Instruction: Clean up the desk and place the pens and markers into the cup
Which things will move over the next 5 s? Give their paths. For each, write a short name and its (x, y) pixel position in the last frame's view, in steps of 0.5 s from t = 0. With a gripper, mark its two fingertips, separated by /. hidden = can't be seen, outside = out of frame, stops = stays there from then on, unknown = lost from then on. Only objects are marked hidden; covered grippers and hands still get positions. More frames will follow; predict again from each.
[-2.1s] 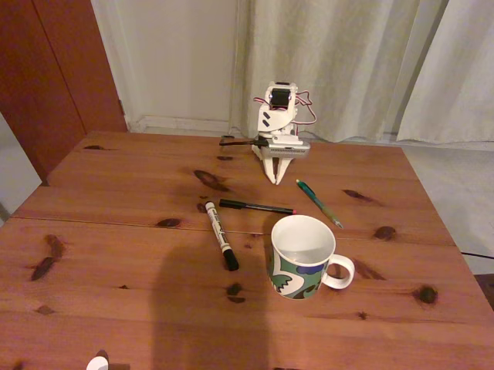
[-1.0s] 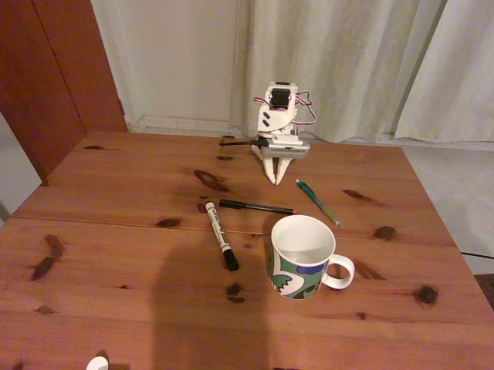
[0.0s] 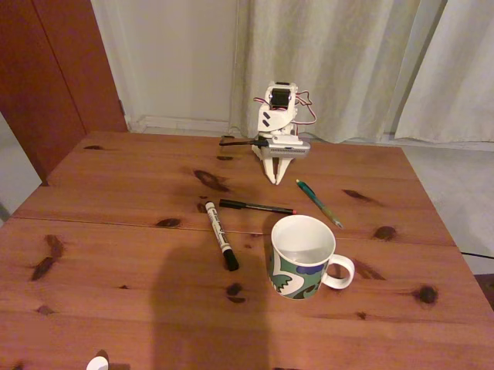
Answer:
gripper: (271, 183)/(271, 183) (271, 183)/(271, 183) (268, 178)/(268, 178) (282, 180)/(282, 180) (310, 188)/(310, 189) (315, 193)/(315, 193) (317, 201)/(325, 207) (314, 200)/(322, 207) (314, 203)/(316, 205) stops

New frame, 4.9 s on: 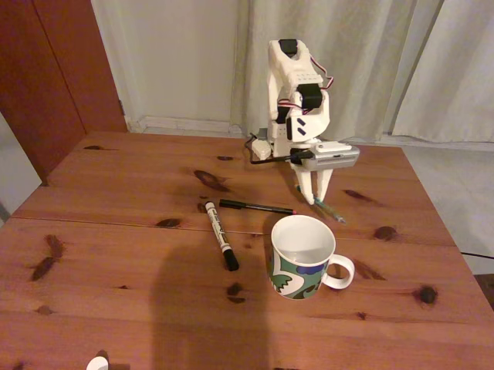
teal pen: (320, 204) (320, 179) (318, 177) (318, 202) (315, 230) (306, 255) stops
gripper: (315, 205)/(316, 205) (311, 189)/(312, 188) (314, 177)/(315, 175) (315, 215)/(316, 212) (311, 241)/(311, 240) (309, 248)/(310, 246) (310, 245)/(313, 239) (306, 183)/(306, 183) (263, 185)/(263, 185) (251, 195)/(251, 195) (260, 195)/(260, 196)

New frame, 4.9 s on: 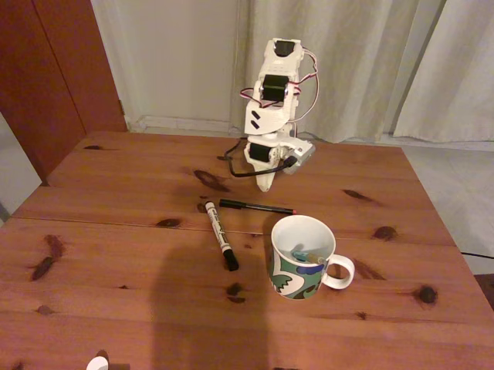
gripper: (260, 195)/(260, 195) (265, 196)/(265, 196) (263, 206)/(263, 206) (263, 208)/(263, 208) (263, 208)/(268, 212) (262, 211)/(267, 214) (264, 210)/(269, 213) (279, 203)/(285, 206) (288, 203)/(294, 206) (290, 203)/(296, 206) (288, 211)/(294, 214)

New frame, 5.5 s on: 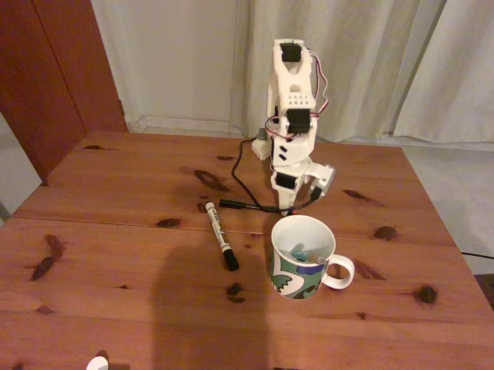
black pen with red end: (257, 207) (260, 199) (262, 198) (258, 191) (252, 176) (262, 140) (291, 126) (312, 159) (322, 208) (323, 235) (316, 248)
gripper: (285, 212)/(291, 215) (283, 210)/(286, 212) (284, 211)/(286, 212) (286, 208)/(288, 208) (281, 189)/(284, 189) (276, 144)/(278, 142) (309, 84)/(310, 80) (328, 157)/(329, 154) (343, 207)/(345, 205) (342, 220)/(344, 218) (343, 221)/(349, 213)

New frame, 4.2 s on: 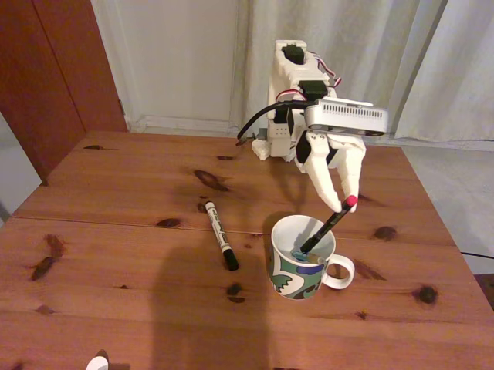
black pen with red end: (326, 227) (320, 240) (314, 253) (311, 258) stops
white marker with black cap: (222, 236) (222, 236) (222, 236) (222, 236) (222, 236) (222, 236) (222, 236) (222, 236) (218, 236) (210, 238) (197, 237)
gripper: (343, 217)/(345, 215) (343, 221)/(347, 215) (343, 197)/(344, 194) (255, 191)/(255, 191) (233, 200)/(233, 200) (225, 218)/(225, 218) (219, 219)/(219, 219) (213, 223)/(212, 226) (223, 221)/(221, 231) (221, 223)/(220, 226) (219, 227)/(219, 227)

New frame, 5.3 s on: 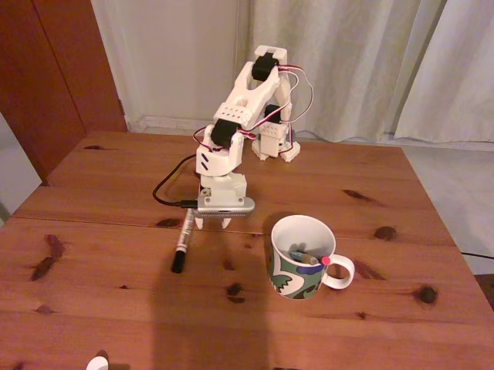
white marker with black cap: (184, 237) (161, 234) (161, 235) (162, 235) (162, 235) (164, 230) (176, 207) (187, 183) (228, 177) (276, 176) (325, 175)
gripper: (219, 228)/(217, 237) (210, 225)/(207, 234) (198, 209)/(192, 218) (175, 212)/(167, 219) (174, 213)/(166, 220) (175, 215)/(168, 221) (174, 213)/(172, 215) (193, 170)/(192, 172) (258, 177)/(257, 176) (326, 193)/(328, 190) (331, 203)/(332, 199)

